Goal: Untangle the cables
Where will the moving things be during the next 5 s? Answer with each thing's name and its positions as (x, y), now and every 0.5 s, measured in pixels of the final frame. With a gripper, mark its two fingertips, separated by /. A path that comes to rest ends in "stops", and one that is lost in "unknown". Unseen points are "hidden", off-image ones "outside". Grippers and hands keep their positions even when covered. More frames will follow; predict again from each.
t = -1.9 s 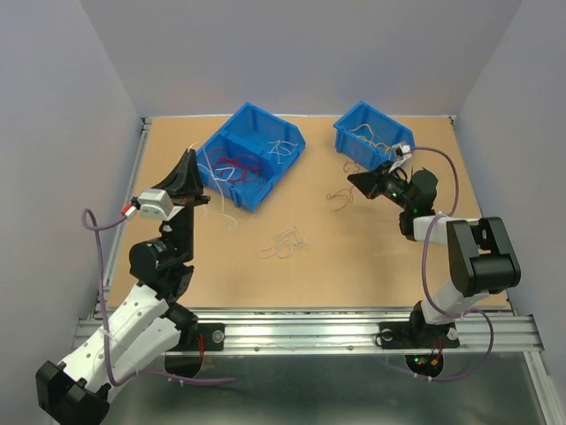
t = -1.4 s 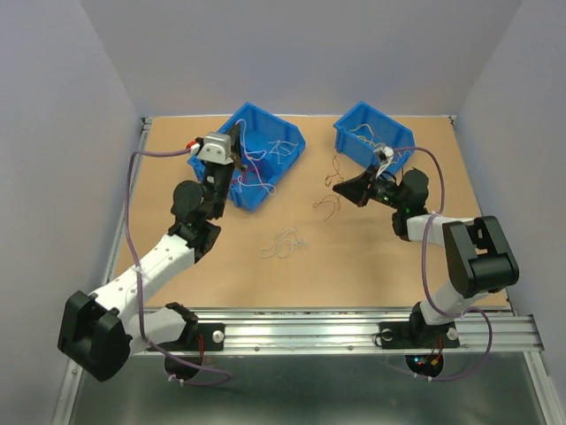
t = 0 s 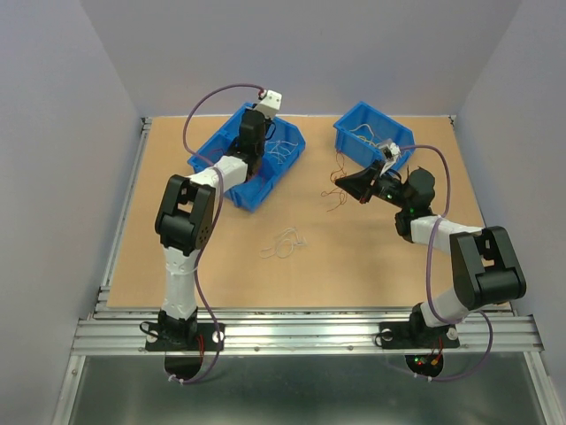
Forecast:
red cable: (337, 183) (335, 183) (326, 187) (310, 186) (297, 185) (294, 186) (288, 185) (284, 183) (285, 183) (272, 178) (259, 175)
robot's left gripper: (253, 117)/(253, 117) (253, 119)/(271, 128) (265, 146)/(285, 168) (296, 192)/(304, 220) (297, 194)/(303, 213) (297, 198)/(301, 209) (298, 203)/(298, 203) (295, 205)/(295, 205) (293, 202)/(293, 202) (271, 182)/(271, 182) (255, 169)/(255, 169)
robot's right gripper: (335, 180)/(335, 180) (335, 180)/(335, 180) (328, 187)/(328, 187) (297, 186)/(297, 186) (293, 187)/(293, 187) (287, 191)/(287, 191) (286, 189)/(286, 189) (280, 177)/(282, 176) (283, 177)/(283, 177) (274, 181)/(277, 179) (278, 179)/(287, 174)

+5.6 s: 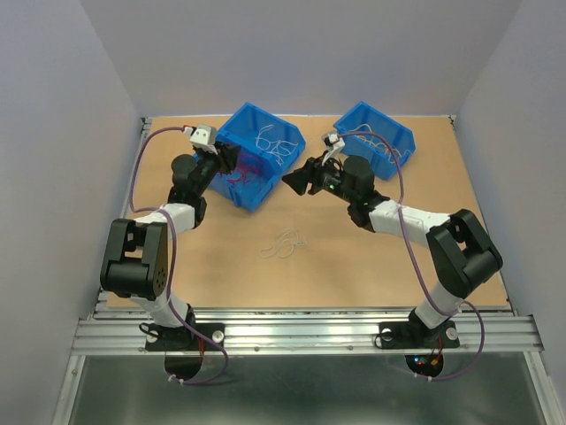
robot's left gripper: (230, 144)/(240, 146) (220, 144)/(238, 148) (229, 147)/(251, 157) (263, 162)/(281, 183) (265, 170)/(281, 190) (268, 178)/(282, 199) (284, 198)/(292, 223) (286, 210)/(292, 234) (286, 217)/(290, 240) (287, 229)/(289, 241) (289, 235)/(289, 235)
robot's right gripper: (282, 178)/(292, 172) (288, 179)/(299, 172) (296, 201)/(306, 193) (299, 208)/(309, 199) (298, 188)/(309, 179) (301, 174)/(316, 167) (313, 175)/(330, 166) (326, 183)/(344, 172) (332, 185)/(350, 173) (339, 187)/(357, 174) (339, 206)/(357, 194)

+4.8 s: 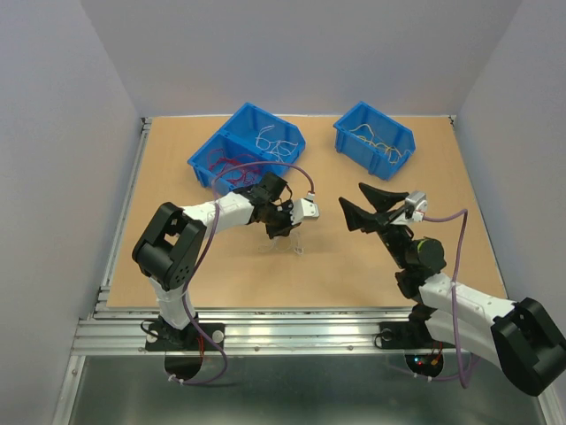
white cable: (284, 243) (283, 238) (281, 224) (278, 211) (276, 205) (275, 203) (270, 195) (274, 176) (279, 153) (271, 147) (269, 144)
robot's left gripper: (289, 235)/(289, 235) (290, 228)/(290, 228) (288, 210)/(288, 210) (279, 192)/(279, 192) (278, 190)/(278, 190) (276, 189)/(276, 189) (269, 181)/(269, 181) (268, 176)/(268, 176) (277, 133)/(277, 133) (256, 125)/(256, 125) (237, 112)/(262, 118)
robot's right gripper: (341, 195)/(359, 183) (338, 212)/(355, 201) (322, 226)/(334, 208) (310, 257)/(306, 235) (316, 251)/(318, 226) (328, 184)/(343, 171) (307, 187)/(325, 178) (308, 194)/(327, 184) (316, 176)/(336, 168) stops

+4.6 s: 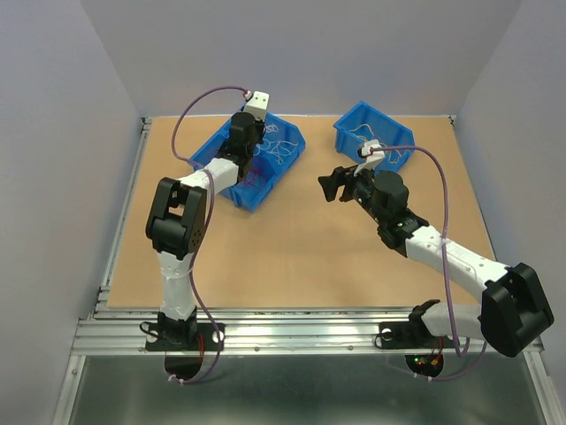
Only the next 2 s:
robot's left gripper: (251, 122)/(258, 123) (237, 111)/(263, 119) (217, 167)/(246, 171) (210, 195)/(239, 200) (206, 197)/(235, 202)

